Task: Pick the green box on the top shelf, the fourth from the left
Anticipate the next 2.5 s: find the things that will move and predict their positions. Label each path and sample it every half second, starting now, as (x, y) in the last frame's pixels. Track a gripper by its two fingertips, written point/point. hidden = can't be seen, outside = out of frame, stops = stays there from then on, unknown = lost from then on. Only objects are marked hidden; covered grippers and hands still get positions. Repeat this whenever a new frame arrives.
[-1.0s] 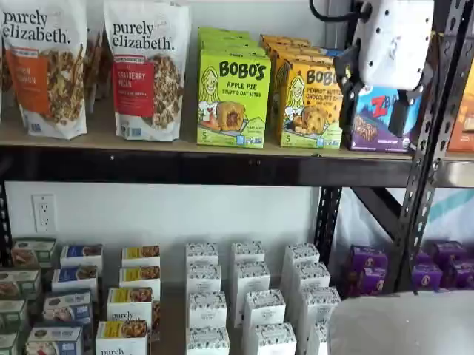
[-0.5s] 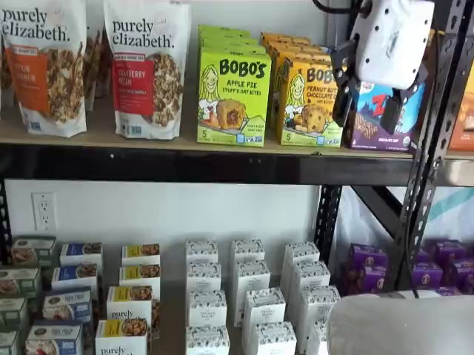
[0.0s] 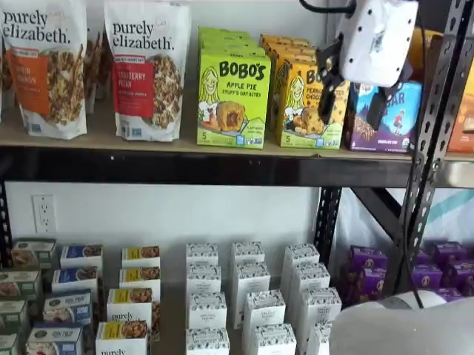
white gripper with black fingers: (324, 123)/(373, 130) (305, 112)/(354, 119) (286, 97)/(335, 105) (266, 80)/(315, 85) (249, 69)/(297, 74) (237, 66)/(285, 72)

